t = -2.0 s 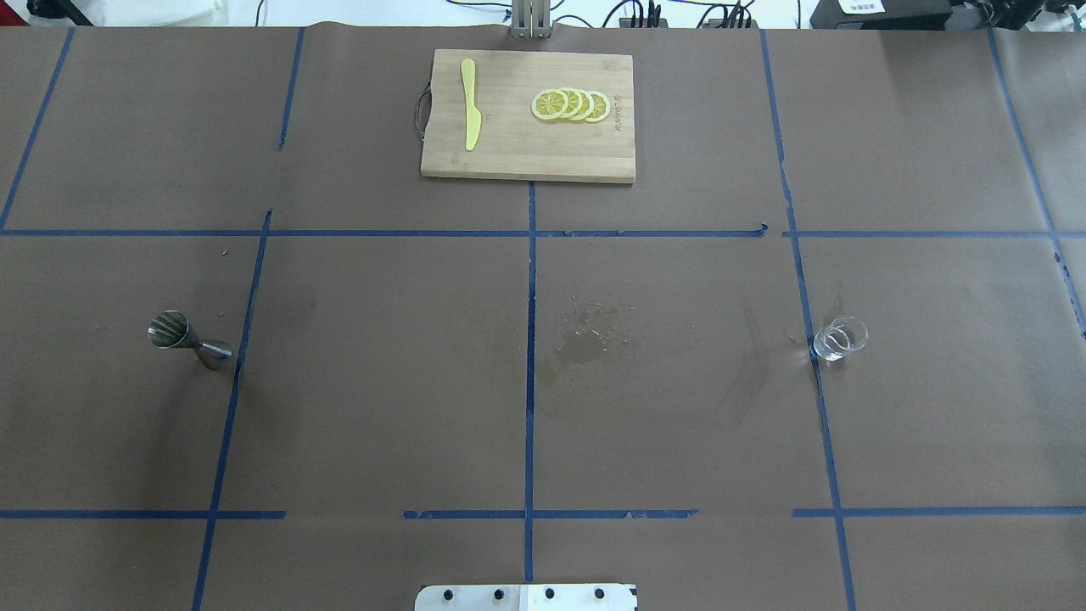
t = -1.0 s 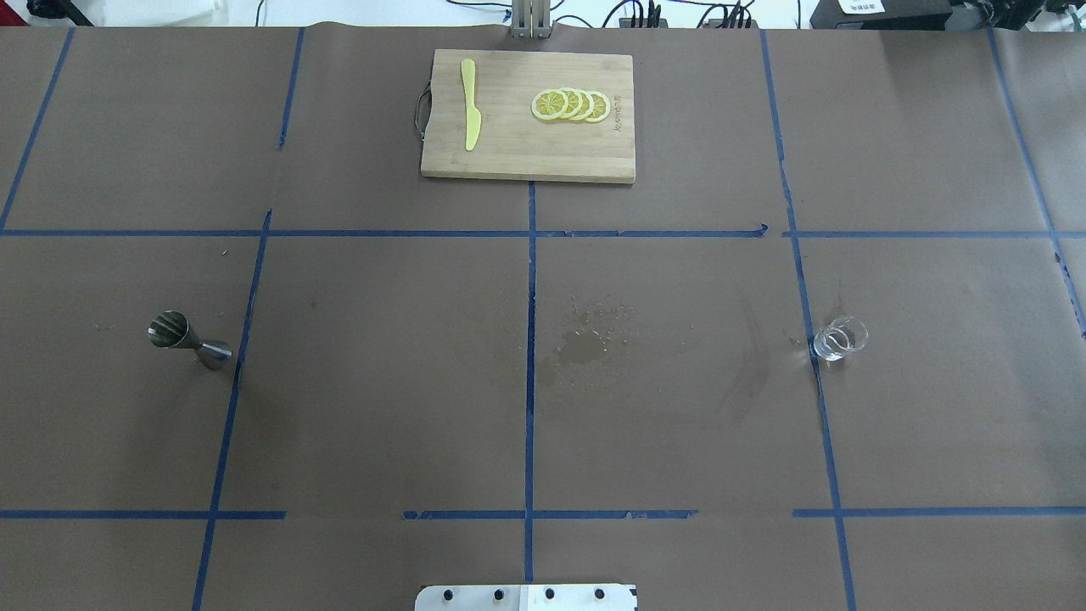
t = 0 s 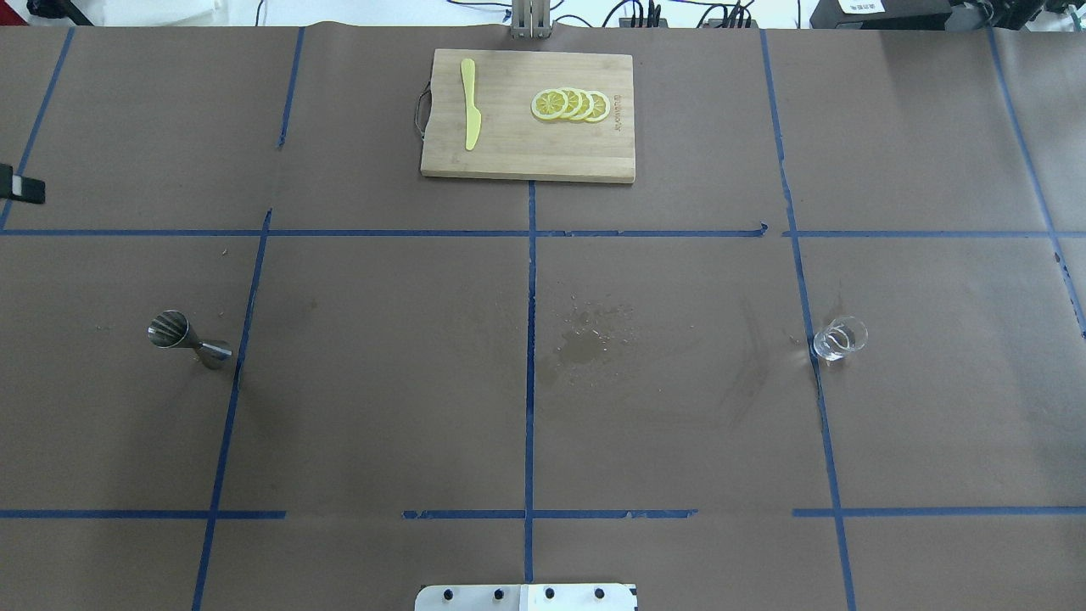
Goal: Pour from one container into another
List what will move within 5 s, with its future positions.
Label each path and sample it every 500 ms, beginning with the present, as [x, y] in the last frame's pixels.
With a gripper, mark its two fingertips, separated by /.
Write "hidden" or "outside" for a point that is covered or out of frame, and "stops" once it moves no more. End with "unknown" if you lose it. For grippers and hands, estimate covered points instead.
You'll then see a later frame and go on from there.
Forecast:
robot's left gripper: outside/[40, 193] [85, 338]/[152, 323] [88, 417]/[159, 398] [99, 411]/[169, 391] [130, 396]/[197, 378] [157, 374]/[221, 359] [150, 359]/[213, 346] [162, 355]/[222, 344] [177, 345]/[225, 337] [171, 335]/[215, 329] [180, 333]/[222, 327]
robot's right gripper: outside outside outside outside [1055, 268]/outside [1029, 264]/outside [1004, 271]/[1074, 288] stops

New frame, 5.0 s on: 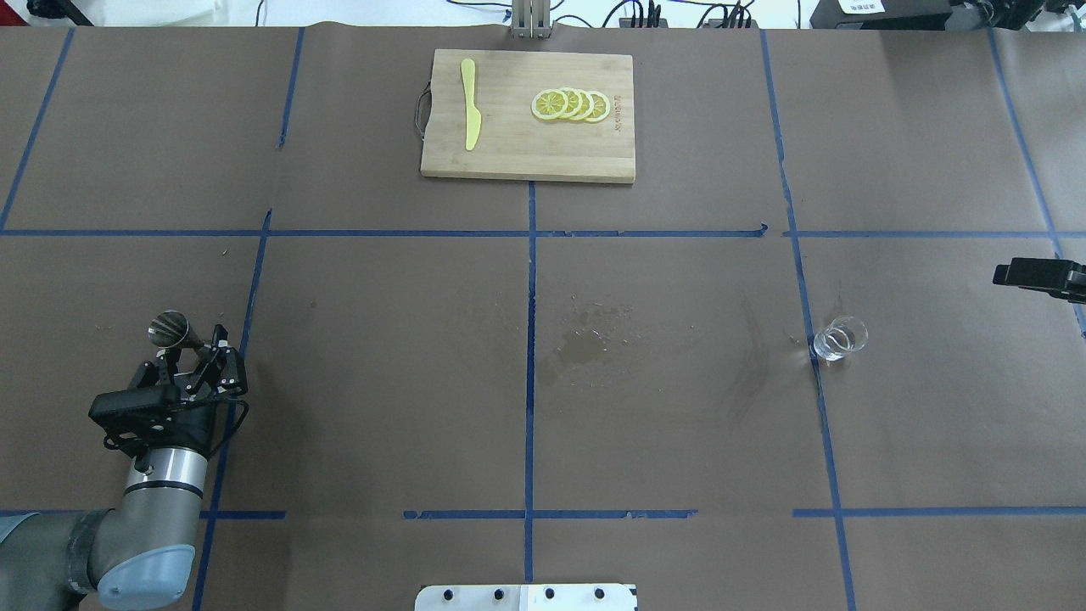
steel double-cone jigger: [188, 339] [188, 339] [188, 339] [188, 339] [188, 341] [190, 334] [210, 318] [239, 300] [269, 282] [287, 259] [300, 244]
robot's left gripper: [181, 333]/[222, 327] [178, 325]/[218, 319] [177, 320]/[216, 314] [184, 319]/[218, 314] [190, 318]/[215, 314] [196, 316]/[211, 313] [204, 306]/[217, 303] [232, 287]/[246, 284] [288, 272]/[302, 271] [307, 243]/[322, 244] [325, 238]/[340, 239]
robot's right gripper: [1001, 275]/[1071, 293] [1001, 275]/[1071, 293] [1001, 275]/[1071, 293] [1001, 276]/[1071, 293] [1003, 277]/[1073, 294] [1003, 277]/[1073, 294] [1002, 275]/[1072, 292] [996, 272]/[1065, 289] [993, 269]/[1062, 285] [964, 272]/[1036, 283] [871, 324]/[942, 326]

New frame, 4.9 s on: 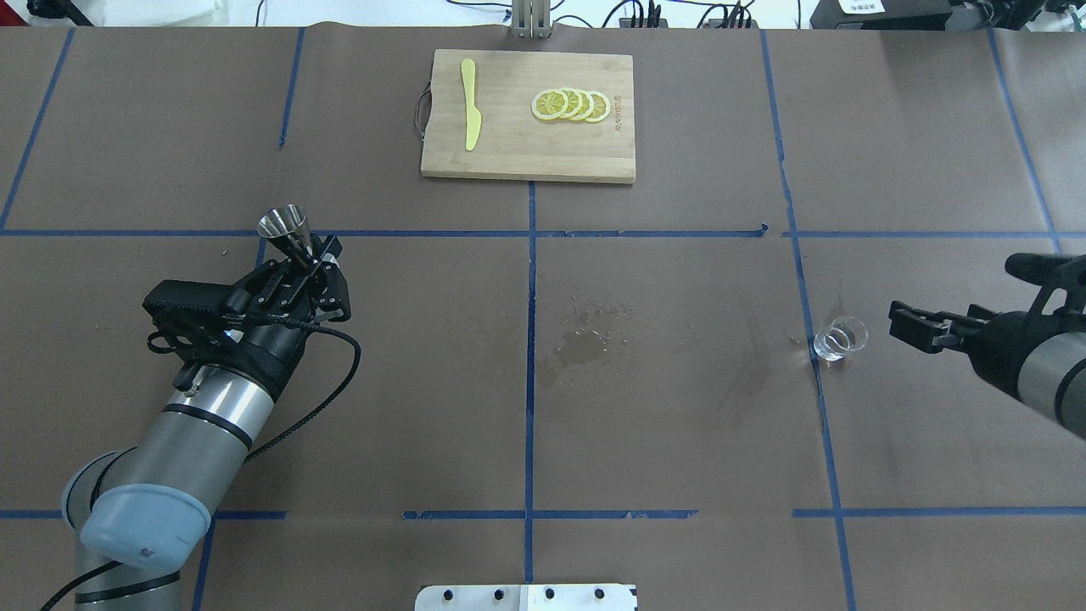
steel double-cone jigger: [297, 244] [306, 249] [313, 260] [320, 266] [325, 265] stops
robot's left gripper: [322, 238]/[336, 239] [329, 241]/[343, 241] [336, 255]/[349, 254] [349, 258]/[362, 259] stops
robot's right gripper: [892, 310]/[964, 313] [835, 343]/[907, 340] [817, 340]/[887, 337] [822, 343]/[892, 340] [815, 348]/[882, 346] [797, 347]/[862, 345] [804, 346]/[869, 345] [813, 336]/[878, 336] [813, 334]/[878, 335] [812, 330]/[877, 331] [812, 325]/[872, 326]

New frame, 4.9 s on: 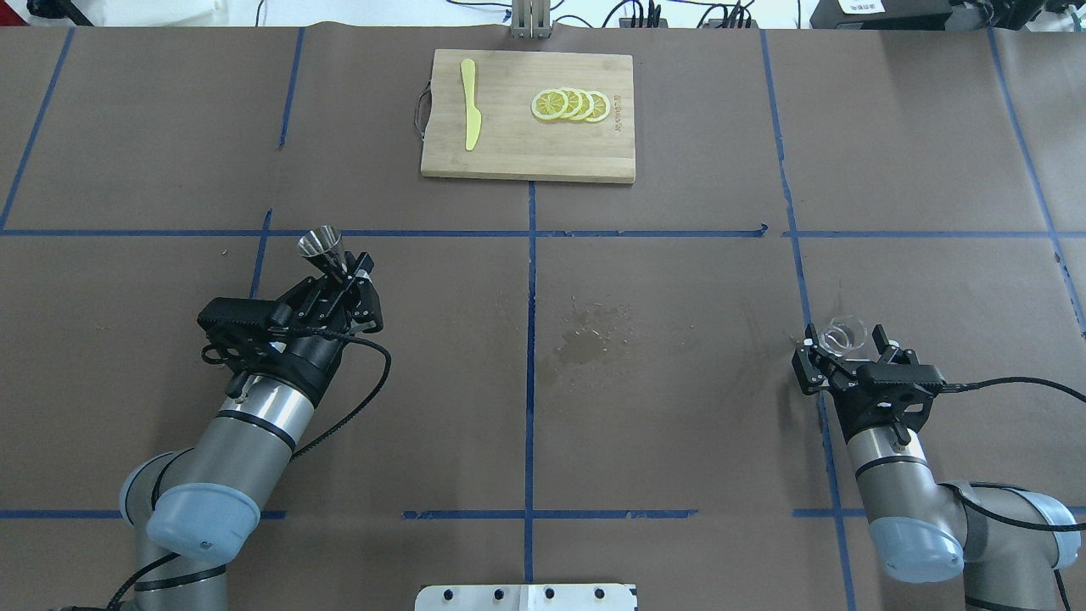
steel double-cone jigger: [333, 263] [333, 263] [333, 263] [333, 263] [333, 263] [333, 261] [340, 263] [409, 298] [488, 316] [521, 324] [537, 326]
small clear glass cup: [840, 339] [840, 339] [840, 339] [840, 339] [840, 339] [838, 335] [821, 326] [775, 315] [699, 306] [658, 275] [643, 259]
robot's left gripper: [355, 256]/[369, 256] [355, 256]/[368, 257] [355, 256]/[368, 257] [355, 256]/[369, 256] [356, 255]/[370, 256] [357, 254]/[370, 255] [363, 255]/[376, 256] [425, 302]/[438, 305] [506, 322]/[518, 329] [544, 330]/[555, 341] [543, 334]/[554, 345]
robot's right gripper: [811, 326]/[874, 327] [814, 322]/[859, 323] [812, 323]/[859, 324] [811, 324]/[859, 325] [810, 326]/[856, 327] [813, 322]/[847, 323] [796, 313]/[832, 310] [756, 304]/[793, 295] [671, 300]/[707, 285] [628, 276]/[662, 254] [625, 260]/[659, 236]

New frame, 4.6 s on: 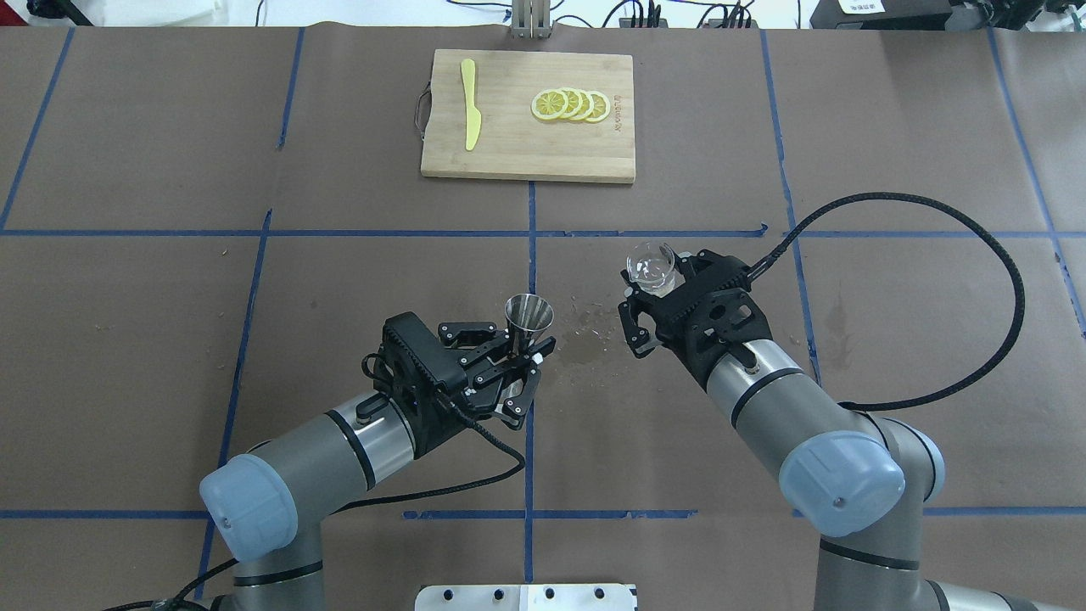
steel double-cone jigger: [528, 326] [539, 327] [551, 327] [560, 323] [566, 312] [572, 302] [577, 299] stops
small clear glass cup: [650, 268] [641, 256] [632, 244] [629, 238] [631, 239] [632, 241] [633, 239] [633, 237] [632, 235] [629, 237] [625, 242]
robot's left gripper: [544, 331]/[555, 342] [545, 334]/[555, 345] [560, 334]/[570, 345] [571, 319]/[581, 330] [570, 305]/[580, 315] [578, 304]/[588, 314] [593, 302]/[604, 312] stops
robot's right gripper: [627, 271]/[661, 248] [624, 257]/[659, 233] [614, 247]/[648, 218] [611, 246]/[643, 214] [617, 249]/[647, 216] [618, 249]/[648, 216] [619, 252]/[647, 219] [623, 244]/[651, 209] stops

